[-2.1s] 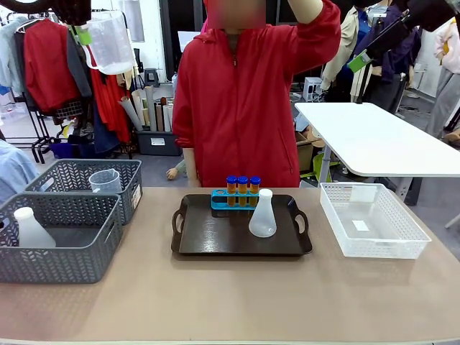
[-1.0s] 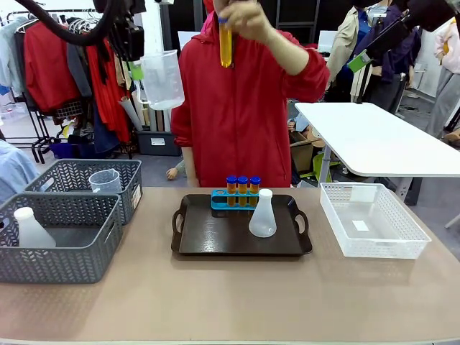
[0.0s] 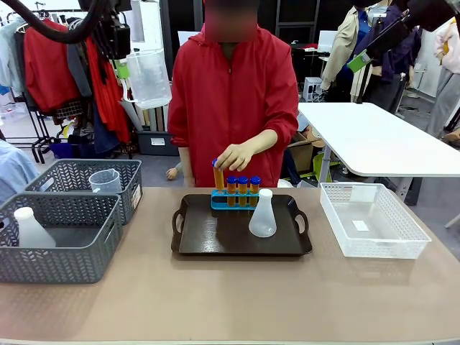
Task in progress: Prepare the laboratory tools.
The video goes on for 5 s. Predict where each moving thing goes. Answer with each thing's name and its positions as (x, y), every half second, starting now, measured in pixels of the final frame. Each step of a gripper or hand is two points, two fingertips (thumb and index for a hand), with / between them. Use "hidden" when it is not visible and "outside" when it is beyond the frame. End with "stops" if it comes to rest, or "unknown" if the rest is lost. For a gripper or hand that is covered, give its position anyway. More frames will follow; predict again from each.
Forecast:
clear plastic measuring jug: (148, 79) (152, 82) (183, 107) (202, 143) (206, 175) (206, 173) (214, 188) (215, 201) (213, 211) stops
blue-capped test tube with orange liquid: (218, 176) (220, 191) stops
hand on the right: (219, 164)/(215, 166) (222, 178)/(218, 183) (254, 158)/(245, 158) (267, 172)/(262, 172) outside outside outside outside outside outside outside
robot's left gripper: (125, 78)/(123, 77) (130, 81)/(127, 81) (160, 104)/(159, 103) (184, 140)/(183, 138) (185, 172)/(185, 170) (186, 172)/(185, 170) (196, 186)/(195, 183) (198, 204)/(198, 202) (196, 213)/(195, 211) (196, 215)/(195, 211) (196, 216)/(193, 203)

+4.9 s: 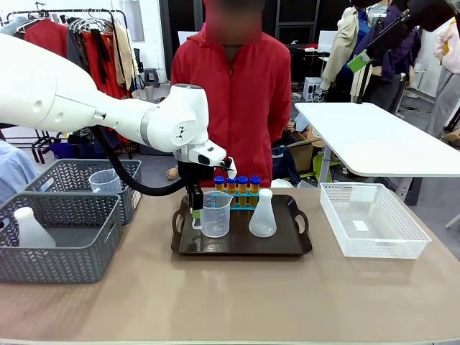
robot's left gripper: (196, 217)/(193, 205) (197, 213)/(192, 196) (198, 212)/(192, 195) (197, 212)/(192, 196) (192, 202)/(188, 187) (186, 158)/(184, 147) (172, 124)/(171, 114) (160, 105)/(158, 94) (161, 106)/(160, 96) (160, 94)/(158, 86) (143, 80)/(144, 71)

